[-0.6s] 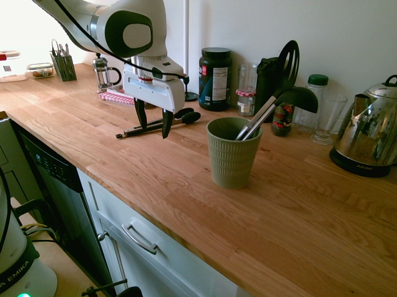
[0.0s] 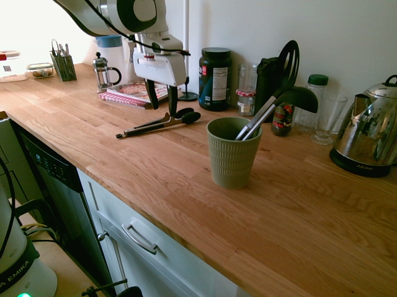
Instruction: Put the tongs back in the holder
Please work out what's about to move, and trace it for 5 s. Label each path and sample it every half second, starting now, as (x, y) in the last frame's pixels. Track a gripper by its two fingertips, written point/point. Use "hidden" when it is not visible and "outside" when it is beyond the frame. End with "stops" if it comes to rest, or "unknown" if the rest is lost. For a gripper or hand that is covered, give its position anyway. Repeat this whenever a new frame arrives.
black and silver tongs: (164, 123) (164, 123) (164, 123) (164, 123) (164, 121) (165, 107) (166, 92) (172, 69) (186, 30) (201, 53) (216, 75)
gripper: (173, 111)/(158, 105) (170, 107)/(161, 101) (171, 115)/(162, 108) (171, 120)/(164, 114) (170, 120)/(167, 118) (169, 118)/(168, 118) (167, 84)/(167, 84) (165, 67)/(165, 67) (185, 9)/(185, 9) outside (232, 58)/(232, 58)

